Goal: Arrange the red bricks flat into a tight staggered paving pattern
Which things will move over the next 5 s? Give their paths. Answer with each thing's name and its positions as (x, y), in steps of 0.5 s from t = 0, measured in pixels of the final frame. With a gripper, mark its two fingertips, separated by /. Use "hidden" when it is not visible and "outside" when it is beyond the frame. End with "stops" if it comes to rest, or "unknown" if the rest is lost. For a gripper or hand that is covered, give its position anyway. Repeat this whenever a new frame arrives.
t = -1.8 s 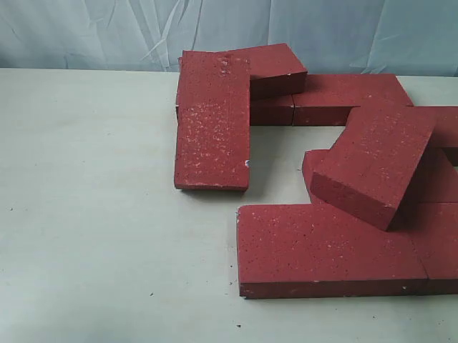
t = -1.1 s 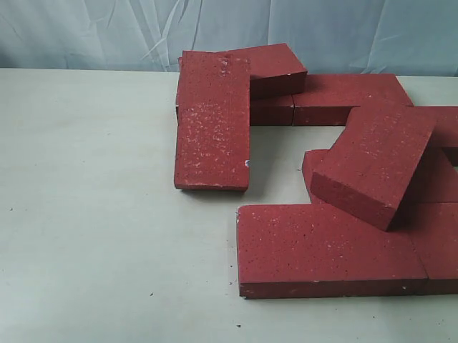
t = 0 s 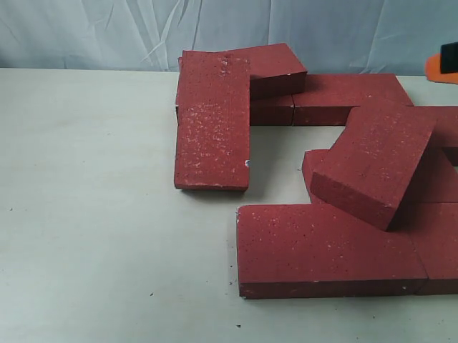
red brick: (213, 123) (213, 123) (213, 123) (213, 126) (213, 128) (209, 132) (191, 144) (185, 149) (176, 149) (137, 173) (114, 188)
robot's left gripper: outside (58, 116)/(59, 116) (120, 124)/(120, 124) (158, 145)/(158, 145) (169, 151)/(169, 151) (192, 170)/(192, 170) (131, 154)/(132, 154) (104, 142)/(104, 142) (163, 167)/(164, 167) (145, 134)/(145, 134) (112, 135)/(112, 135)
robot's right gripper: (431, 68)/(431, 68) (321, 93)/(321, 93) (288, 80)/(288, 80) (262, 83)/(262, 83) (259, 82)/(259, 82) (226, 83)/(226, 83) (211, 64)/(211, 64) (232, 116)/(232, 116) (193, 150)/(193, 150) (172, 146)/(172, 146) (231, 149)/(231, 149)

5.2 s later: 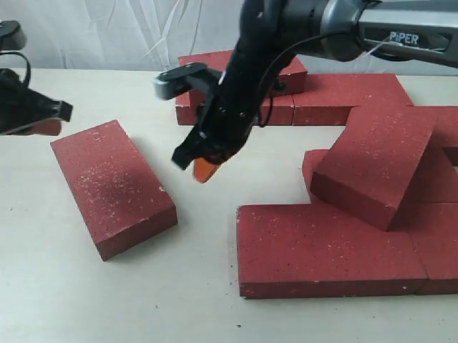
red brick: (114, 187) (115, 185) (117, 183) (119, 181) (125, 165) (130, 158) (131, 157) (138, 156) (153, 151) (169, 146) (164, 141)
robot's left gripper: (58, 130)/(59, 130) (17, 157)/(18, 157) outside outside outside outside (14, 143)/(14, 143) (54, 154)/(54, 154) (82, 153)/(82, 153) (100, 143)/(101, 143) (101, 121)/(101, 121)
robot's right gripper: (196, 179)/(196, 179) (56, 252)/(56, 252) (70, 263)/(70, 263) (113, 251)/(113, 251) (157, 215)/(157, 215) (177, 200)/(177, 200) (170, 170)/(170, 170) (140, 186)/(140, 186) (170, 184)/(170, 184) (182, 170)/(182, 170) (164, 162)/(164, 162)

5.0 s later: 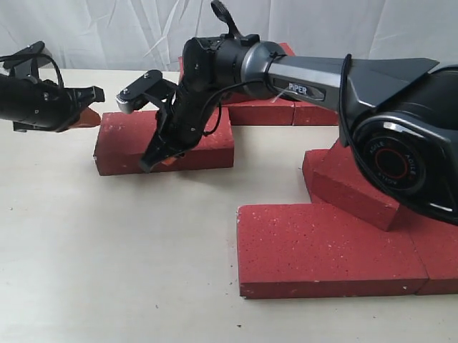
red brick: (164, 141) (167, 142) (171, 141) (174, 139) (177, 139) (177, 139) (177, 139) (177, 137) (182, 137) stops
robot's left gripper: (101, 121)/(101, 121) (64, 113)/(65, 113) (102, 143)/(103, 143) (108, 132)/(109, 132) (113, 124)/(113, 124) (88, 132)/(89, 132) (173, 172)/(174, 172) (186, 163)/(186, 164) (190, 162)/(191, 162) (169, 164)/(169, 164) (58, 122)/(58, 122)
robot's right gripper: (164, 162)/(164, 162) (164, 152)/(164, 152) (245, 122)/(245, 122) (249, 141)/(249, 141) (259, 134)/(259, 134) (284, 110)/(284, 110) (330, 164)/(330, 164) (324, 160)/(324, 160) (322, 157)/(322, 157) (321, 161)/(321, 161) (269, 136)/(269, 136)

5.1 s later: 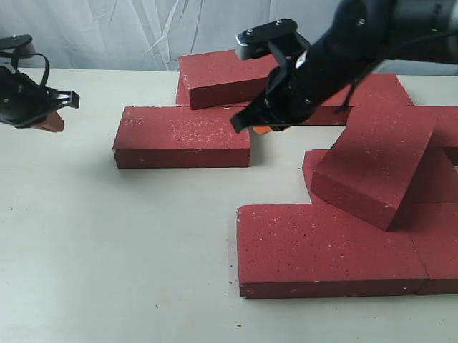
red brick: (182, 137) (182, 137) (188, 137) (205, 137) (215, 137) (216, 138) (226, 138) (229, 138) (231, 139) stops
robot's left gripper: (64, 129)/(64, 129) (102, 145)/(103, 145) (125, 142)/(125, 142) (143, 149)/(143, 149) (150, 150)/(150, 150) (152, 150)/(153, 150) (164, 151)/(164, 151) (145, 140)/(146, 140) (161, 139)/(161, 139) (155, 137)/(155, 137) (167, 143)/(167, 143)
robot's right gripper: (257, 131)/(257, 131) (260, 135)/(260, 135) (260, 136)/(260, 136) (269, 128)/(269, 128) (238, 134)/(238, 134) (232, 165)/(232, 165) (239, 162)/(239, 162) (241, 158)/(241, 158) (245, 149)/(245, 149) (242, 156)/(242, 156) (303, 112)/(303, 112)

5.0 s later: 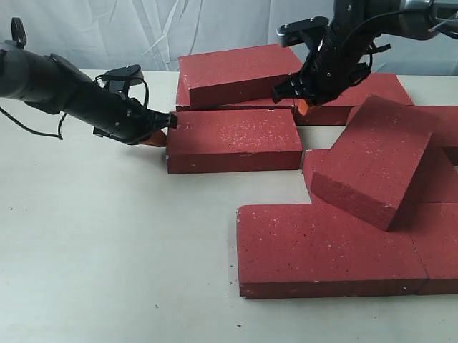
red brick: (234, 141) (235, 141) (235, 141) (237, 140) (239, 138) (244, 139) (245, 139) (251, 138) (258, 137) (268, 136) (278, 136)
robot's left gripper: (167, 143)/(167, 143) (167, 137)/(167, 137) (170, 140)/(171, 140) (178, 138)/(178, 138) (178, 138)/(178, 138) (182, 140)/(182, 140) (158, 140)/(158, 140) (188, 148)/(188, 148) (197, 144)/(197, 144) (203, 140)/(203, 140) (219, 143)/(220, 143)
robot's right gripper: (303, 112)/(303, 112) (309, 128)/(309, 128) (301, 135)/(301, 135) (303, 133)/(303, 133) (300, 124)/(300, 124) (318, 128)/(318, 128) (345, 88)/(345, 88) (376, 123)/(376, 123) (390, 120)/(390, 120) stops

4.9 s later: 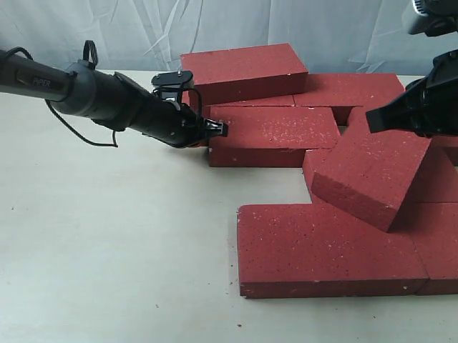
red brick: (276, 136) (287, 136) (292, 136) (295, 136) stops
robot's left gripper: (216, 143)/(216, 143) (229, 143)/(229, 143) (237, 143)/(237, 143) (227, 148)/(227, 148) (218, 146)/(218, 146) (234, 142)/(234, 142) (230, 141)/(230, 141) (187, 130)/(187, 130) (285, 182)/(285, 182) (323, 210)/(323, 211) (349, 209)/(350, 210)
robot's right gripper: (388, 118)/(388, 118) (388, 118)/(388, 118) (388, 117)/(388, 117) (388, 116)/(388, 116) (387, 115)/(387, 115) (387, 115)/(387, 115) (387, 114)/(387, 114) (377, 122)/(377, 122) (409, 74)/(409, 74) (424, 93)/(424, 93) (422, 106)/(422, 106)

